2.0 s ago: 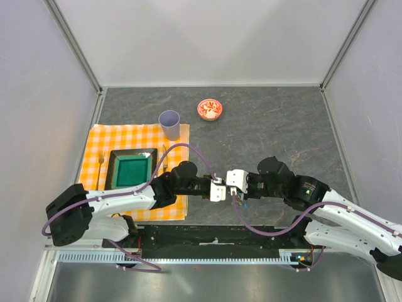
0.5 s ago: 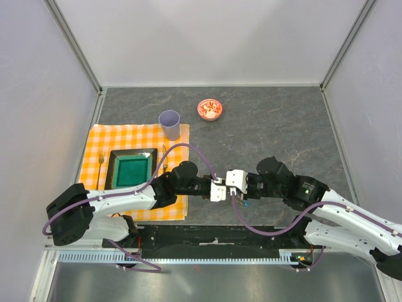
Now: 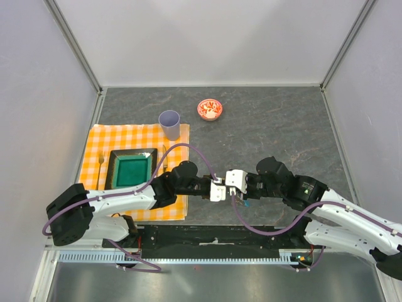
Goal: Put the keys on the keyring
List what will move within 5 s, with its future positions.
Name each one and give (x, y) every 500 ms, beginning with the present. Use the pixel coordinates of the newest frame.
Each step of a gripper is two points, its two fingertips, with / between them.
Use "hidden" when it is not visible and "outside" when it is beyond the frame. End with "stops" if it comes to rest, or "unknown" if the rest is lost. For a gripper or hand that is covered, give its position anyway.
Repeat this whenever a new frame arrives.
large metal keyring with blue handle: (238, 195) (238, 196) (238, 196) (237, 197) (236, 198) (235, 198) (234, 198) (232, 198) (228, 196) (223, 191) (221, 188)
robot's left gripper: (230, 187)/(230, 187) (230, 188)/(230, 188) (229, 190)/(229, 190) (228, 190)/(228, 190) (227, 190)/(227, 190) (226, 190)/(226, 190) (225, 190)/(225, 190) (224, 189)/(224, 189) (225, 185)/(225, 185) (225, 180)/(225, 180) (221, 176)/(221, 176)
robot's right gripper: (236, 186)/(236, 186) (235, 187)/(235, 187) (234, 189)/(234, 189) (231, 190)/(231, 190) (230, 190)/(230, 190) (229, 190)/(229, 190) (227, 190)/(227, 190) (226, 189)/(226, 189) (228, 191)/(228, 186) (233, 182)/(235, 176) (231, 170)/(237, 166)

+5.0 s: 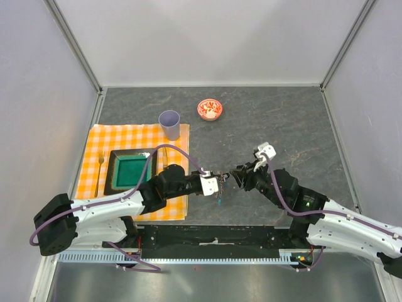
robot's right gripper: (231, 169)/(237, 166) (233, 170)/(239, 166) (228, 181)/(230, 176) (226, 181)/(227, 177) (226, 180)/(227, 177) (226, 179)/(226, 179) (226, 178)/(226, 178) (222, 181)/(223, 180) (231, 176)/(233, 170) (226, 177)/(227, 172) (225, 179)/(226, 175)

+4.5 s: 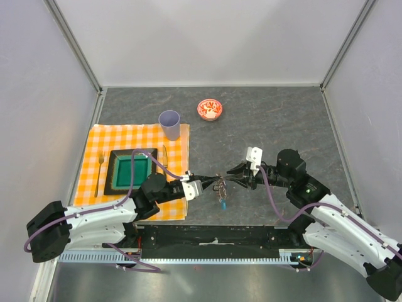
large metal keyring with blue handle: (222, 191) (219, 191) (220, 191) (220, 192) (222, 192) (220, 192) (226, 195) (228, 197) (229, 197) (230, 194) (229, 190)
key with blue tag: (224, 183) (223, 185) (222, 185) (222, 184) (223, 184) (224, 184) (231, 185) (234, 186) (234, 187) (235, 184) (231, 180)
robot's left gripper: (221, 177)/(221, 177) (221, 177)/(221, 177) (221, 177)/(221, 177) (220, 178)/(220, 178) (221, 178)/(221, 178) (221, 179)/(221, 179) (218, 176)/(220, 182) (223, 178)/(224, 185) (228, 182)/(229, 185) (230, 181)/(230, 181) (227, 176)/(227, 176)
robot's right gripper: (226, 177)/(226, 173) (225, 179)/(226, 175) (225, 181)/(225, 176) (224, 182)/(225, 177) (224, 181)/(224, 178) (224, 180)/(224, 180) (228, 179)/(228, 179) (229, 181)/(229, 181) (229, 181)/(229, 181) (232, 178)/(232, 178) (235, 174)/(235, 174)

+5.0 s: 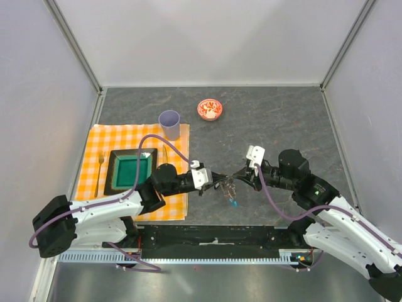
large metal keyring with blue handle: (229, 190) (224, 193) (225, 192) (226, 190) (227, 185) (226, 181) (224, 178) (222, 174) (242, 142) (244, 151) (240, 161)
key with blue tag: (231, 180) (229, 181) (227, 182) (227, 181) (229, 178) (228, 179) (225, 181) (222, 178) (242, 144) (242, 150) (235, 163)
robot's left gripper: (227, 176)/(227, 176) (222, 179)/(222, 179) (223, 179)/(223, 179) (222, 178)/(222, 178) (220, 173)/(220, 173) (219, 166)/(219, 166) (220, 165)/(220, 165) (222, 158)/(222, 158) (241, 127)/(241, 127) (232, 159)/(232, 159) (225, 174)/(228, 177)
robot's right gripper: (235, 174)/(235, 174) (230, 176)/(230, 176) (225, 175)/(225, 175) (226, 172)/(226, 172) (227, 169)/(227, 169) (227, 164)/(227, 164) (232, 159)/(235, 156) (241, 153)/(262, 146) (271, 142)/(295, 144) (276, 146)/(301, 150) (273, 148)/(297, 151)

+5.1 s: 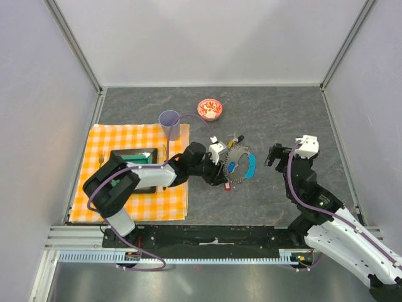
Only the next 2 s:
robot's left gripper: (223, 175)/(227, 180) (196, 146)/(210, 150) (144, 140)/(163, 136) (99, 155)/(120, 152) (106, 159)/(128, 156)
robot's right gripper: (273, 147)/(296, 151) (278, 143)/(302, 147) (305, 142)/(332, 151) (319, 149)/(345, 160) (315, 150)/(340, 161)

